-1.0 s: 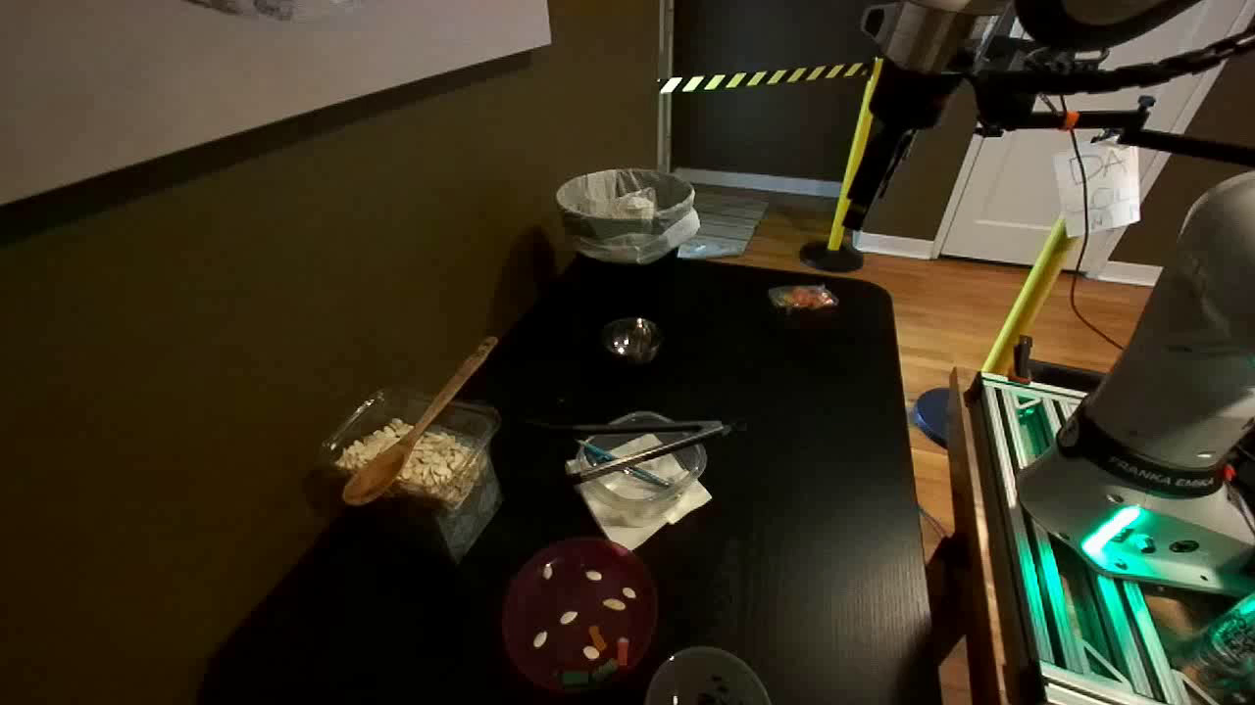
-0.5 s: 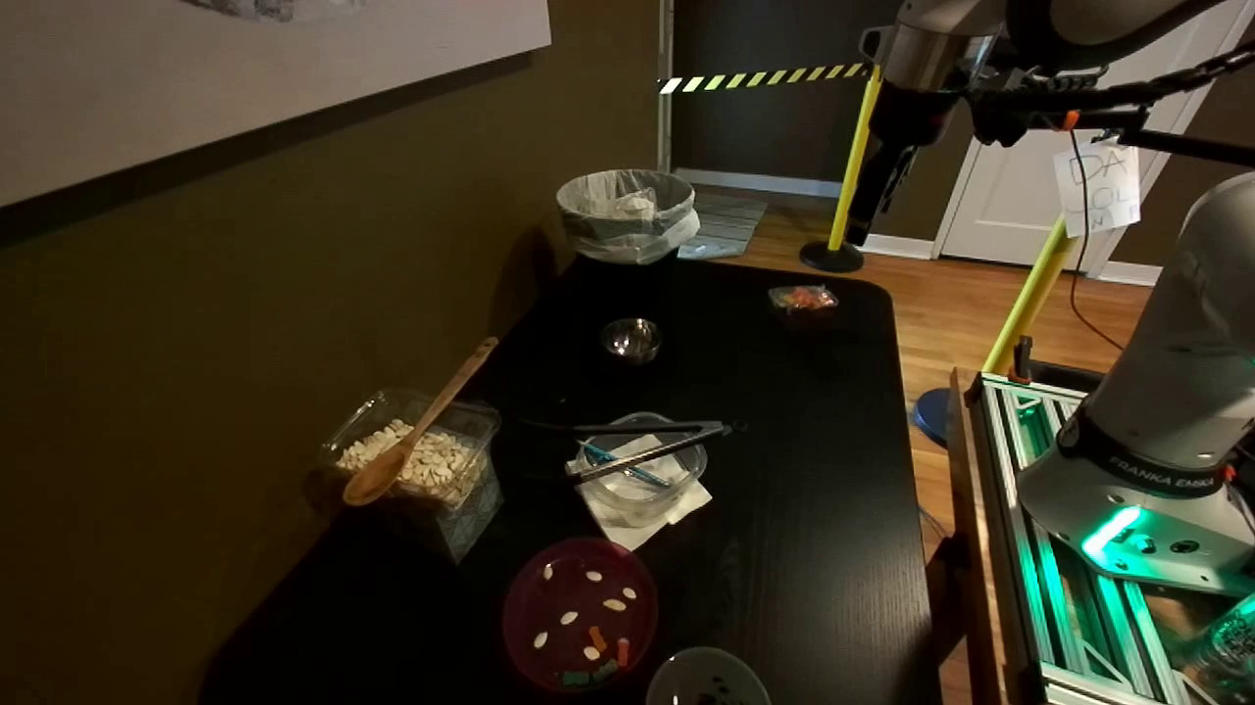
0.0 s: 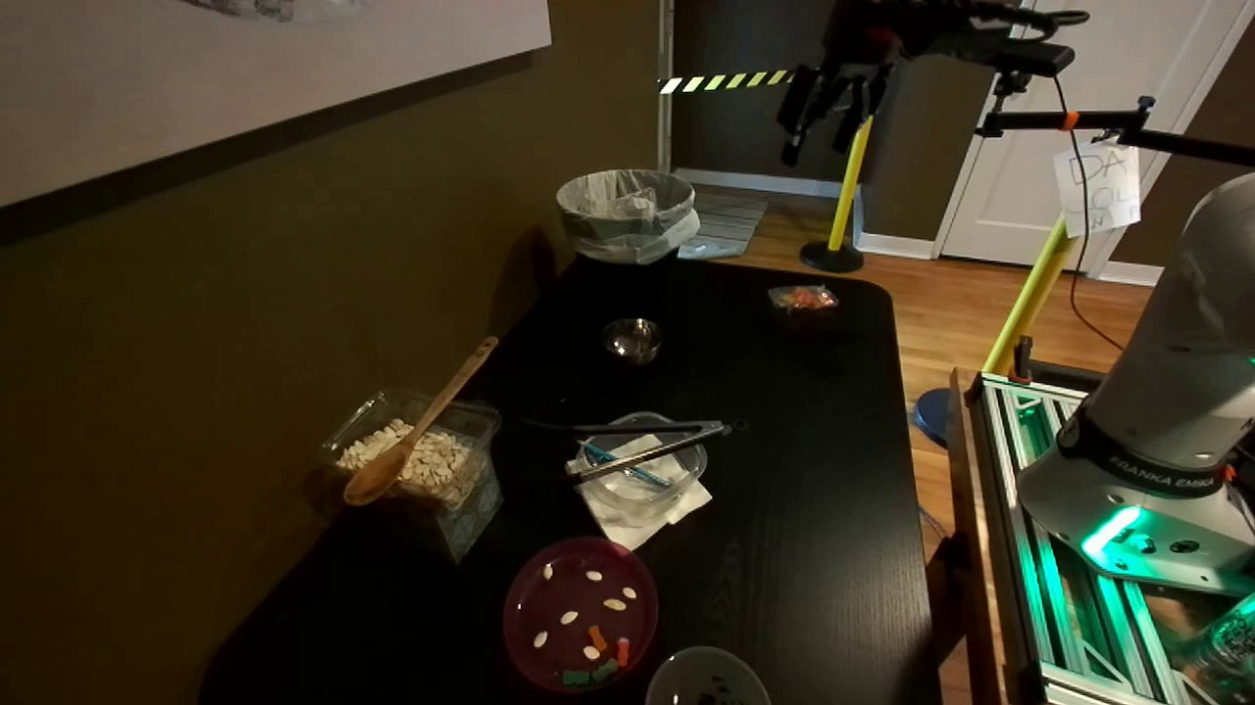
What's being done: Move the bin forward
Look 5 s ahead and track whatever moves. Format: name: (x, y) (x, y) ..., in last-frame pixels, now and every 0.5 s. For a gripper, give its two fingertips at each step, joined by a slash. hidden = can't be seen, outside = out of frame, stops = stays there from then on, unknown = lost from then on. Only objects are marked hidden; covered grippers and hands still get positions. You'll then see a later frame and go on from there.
black bin with white liner: (627, 237) (627, 237) (627, 237) (627, 237) (627, 237) (627, 237) (627, 237) (627, 237) (626, 235) (633, 224) (681, 213)
gripper: (837, 150)/(790, 164) (781, 71)/(722, 67) (774, 76)/(713, 70) (751, 117)/(696, 108) (730, 151)/(682, 141) (725, 170)/(678, 160) (705, 213)/(663, 202) (693, 217)/(663, 207) (681, 221)/(674, 219) (687, 203)/(684, 202) (744, 188)/(741, 187)

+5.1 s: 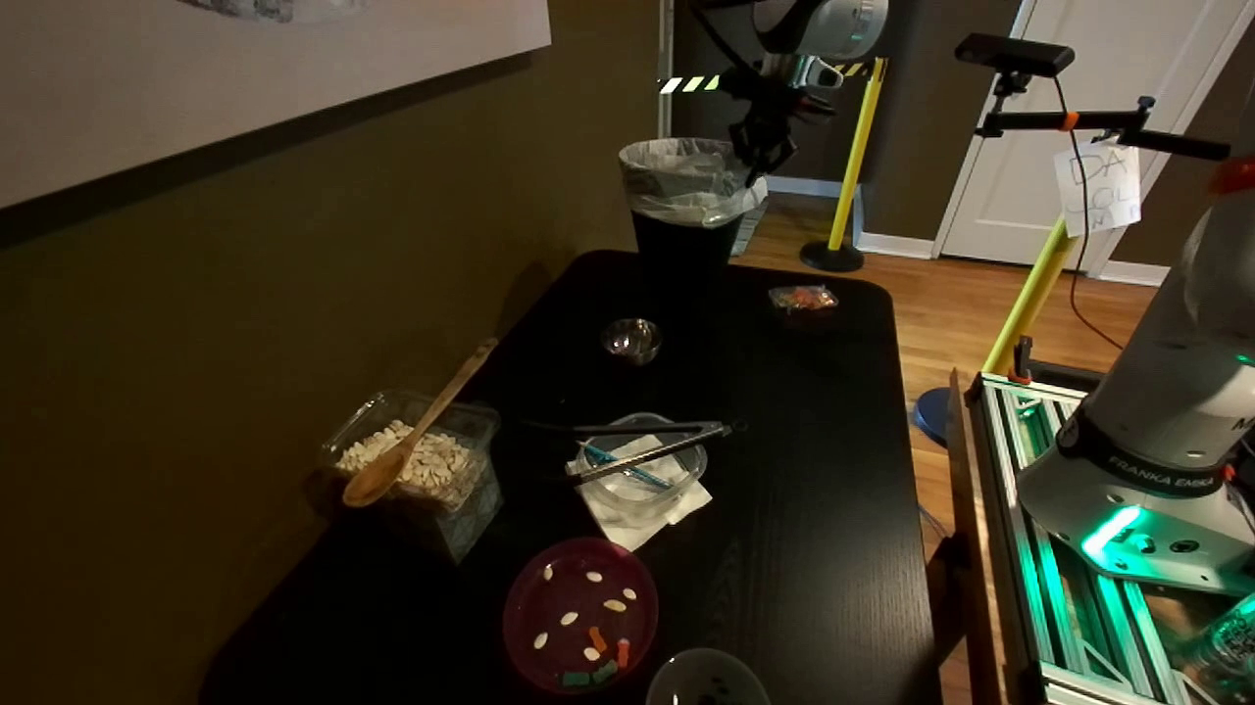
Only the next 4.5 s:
black bin with white liner: (688, 211) (733, 221) (775, 249) (788, 281) (780, 272) (773, 276) (774, 295) stops
gripper: (750, 187)/(747, 185) (810, 200)/(807, 198) (852, 223)/(849, 221) (868, 253)/(865, 251) (859, 242)/(855, 241) (853, 243)/(850, 241) (857, 260)/(854, 259) (876, 258)/(847, 246) (894, 196)/(843, 170) (882, 169)/(828, 150)

